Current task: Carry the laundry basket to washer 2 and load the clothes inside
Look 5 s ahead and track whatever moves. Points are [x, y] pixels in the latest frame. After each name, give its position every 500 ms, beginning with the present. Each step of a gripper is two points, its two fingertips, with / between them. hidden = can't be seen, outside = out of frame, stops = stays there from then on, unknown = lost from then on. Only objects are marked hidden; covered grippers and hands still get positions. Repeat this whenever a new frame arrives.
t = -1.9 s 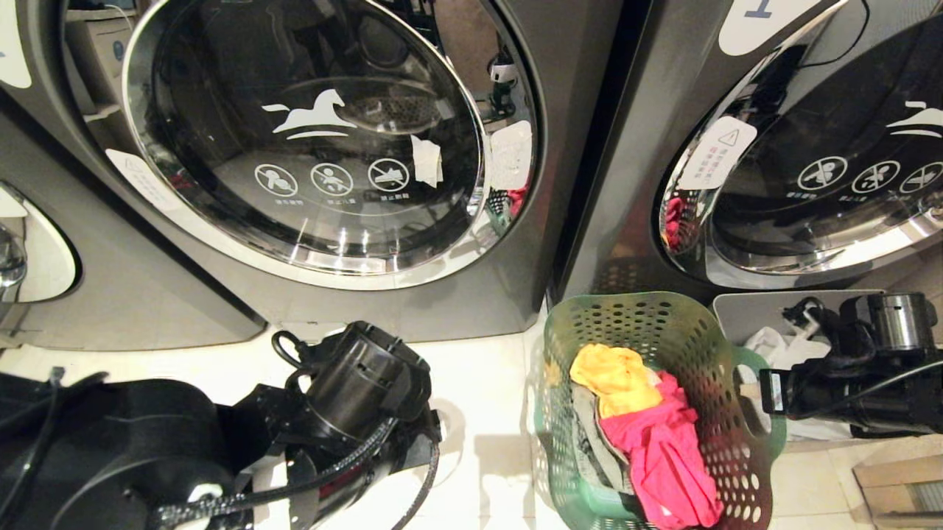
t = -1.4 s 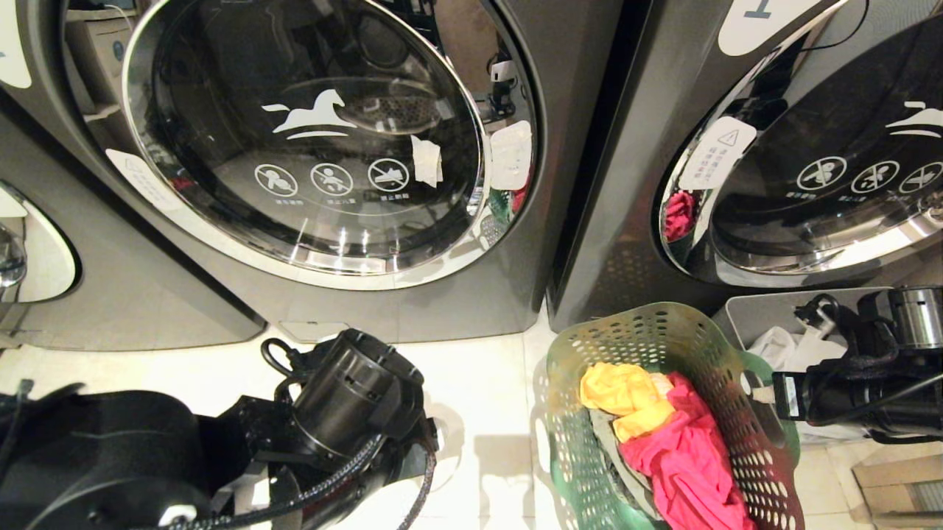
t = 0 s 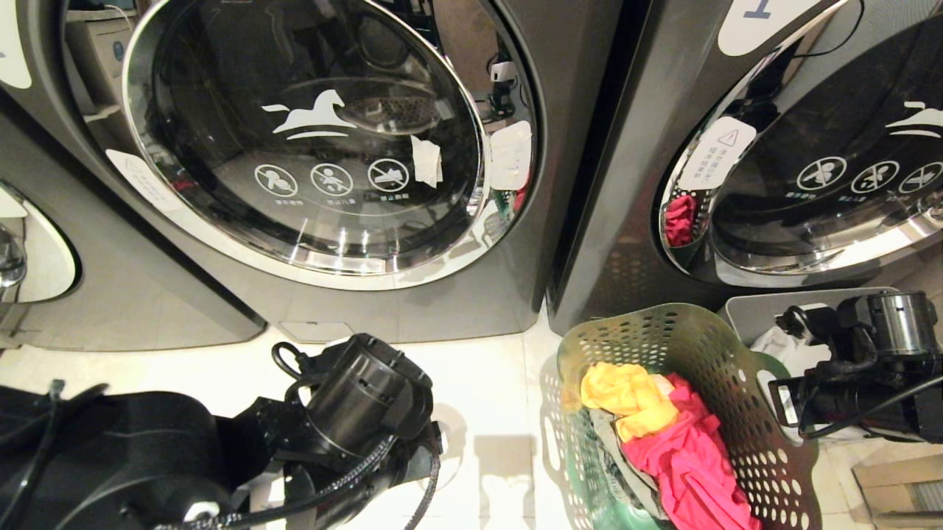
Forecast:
green perforated laundry basket: [681, 434] [689, 433] [698, 432] stops
left gripper: [324, 365]/[377, 374] [307, 355]/[362, 369] [289, 344]/[347, 364] [268, 363]/[316, 358] [165, 413]/[208, 390] outside outside outside outside outside outside
right gripper: [760, 397]/[765, 412] [763, 388]/[754, 409] [765, 378]/[743, 406] [767, 372]/[734, 409] [813, 422]/[783, 450] outside outside outside outside outside outside

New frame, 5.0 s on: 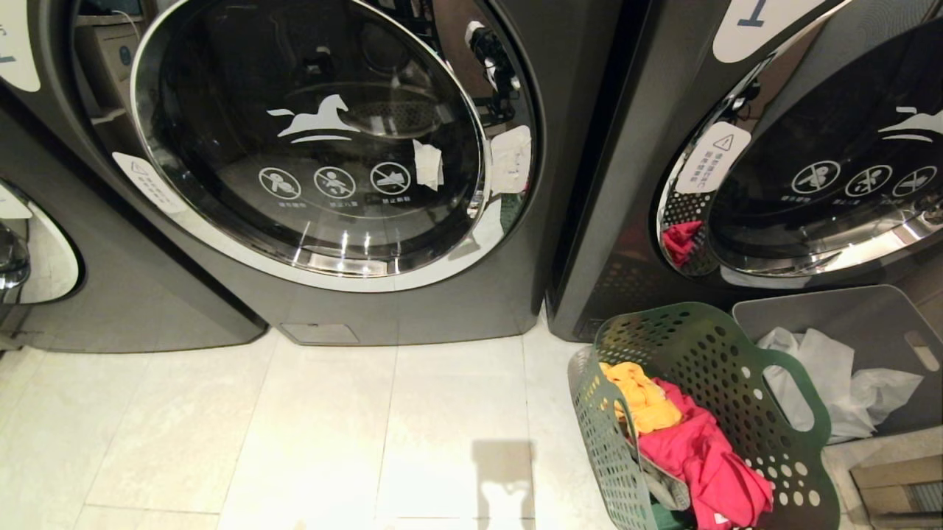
green perforated laundry basket: [703, 431] [699, 437] [692, 448] [685, 462] [679, 473] [676, 475] [650, 474] [604, 472] [548, 470] [540, 469] [505, 465]
round glass door of washer 2: [309, 110] [320, 130] [340, 163] [360, 198] [373, 228] [375, 234] [349, 235] [305, 236] [256, 236] [246, 236] [186, 250]

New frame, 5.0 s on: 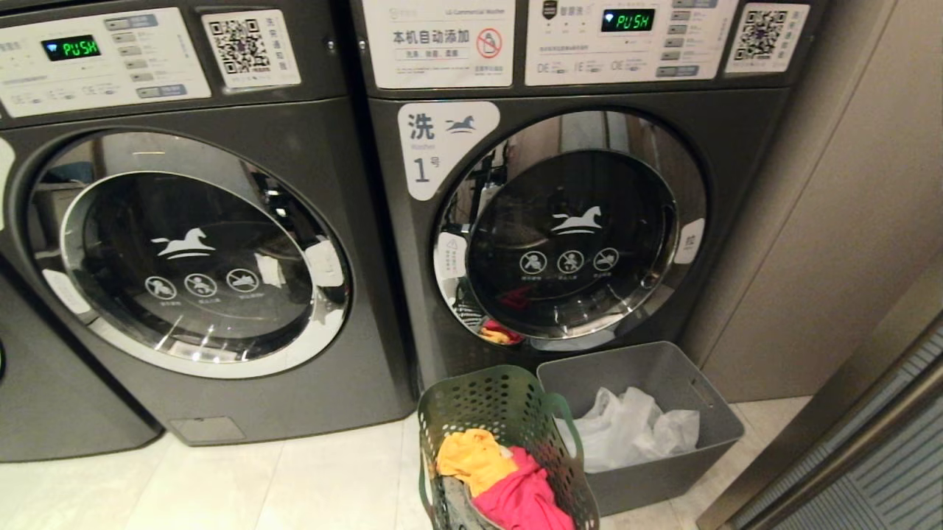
green perforated laundry basket: [505, 465] [498, 465] [491, 465] stops
round glass door of washer 2: [186, 250] [173, 254] [160, 258] [152, 261] stops
left gripper: outside outside outside outside outside [156, 356]/[162, 367] [228, 308]/[236, 317] [232, 303]/[250, 314] [236, 289]/[262, 306] [240, 277]/[274, 299] [260, 276]/[295, 295]

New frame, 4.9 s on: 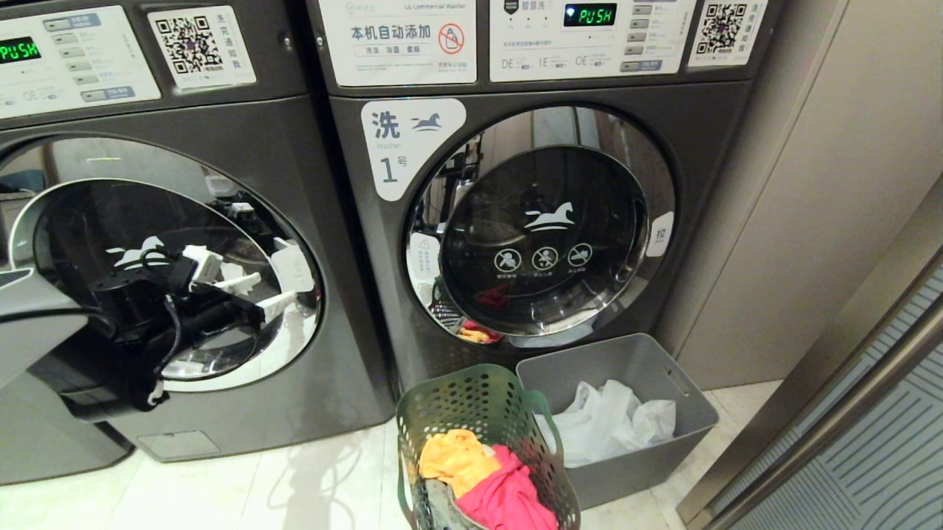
left gripper: [259, 277]/[295, 296] [263, 273]/[299, 286] [270, 273]/[304, 287] [277, 274]/[308, 288] [283, 275]/[312, 289] [279, 273]/[312, 285] [280, 273]/[312, 286] [280, 275]/[309, 291] stops

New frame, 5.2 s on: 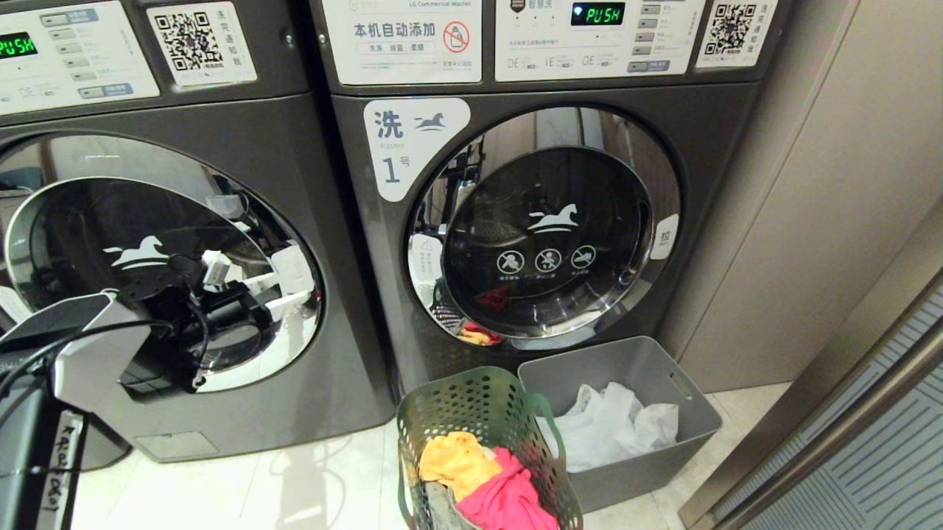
round glass door of washer 2: [152, 261] [148, 262] [146, 267] [144, 268] [136, 272] [125, 281] [100, 302] [48, 365] [5, 404] [0, 416] [0, 420]
left gripper: [280, 275]/[309, 294] [276, 279]/[307, 299] [272, 292]/[306, 314] [271, 293]/[306, 314] [256, 289]/[273, 317] [212, 297]/[227, 322] outside outside [106, 478]/[136, 493] outside outside

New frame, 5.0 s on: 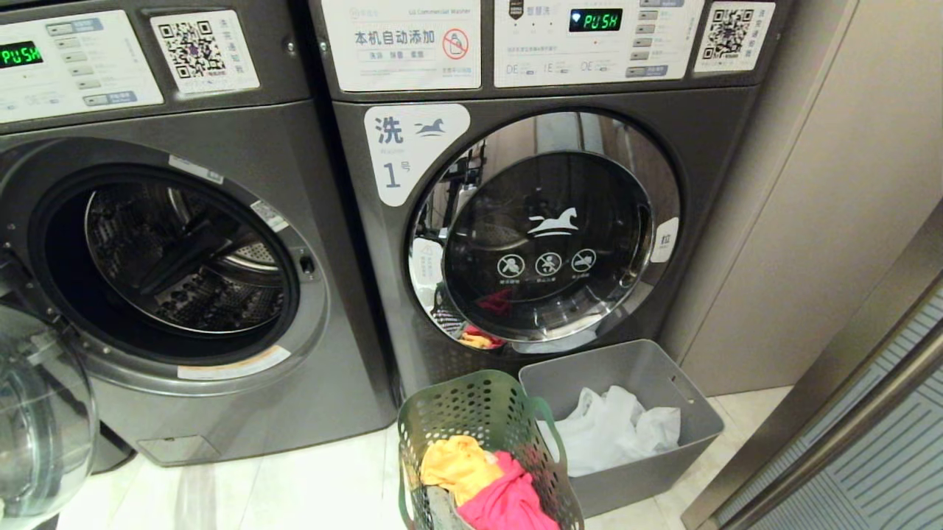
green perforated laundry basket: [488, 470] [488, 470] [488, 470] [488, 470] [488, 470] [488, 470] [488, 470] [515, 471] [569, 472] [616, 473] [659, 475]
round glass door of washer 2: [0, 420] [0, 420] hidden hidden [0, 412] [0, 412] [0, 412] [0, 409] [0, 406] [9, 405] [25, 405]

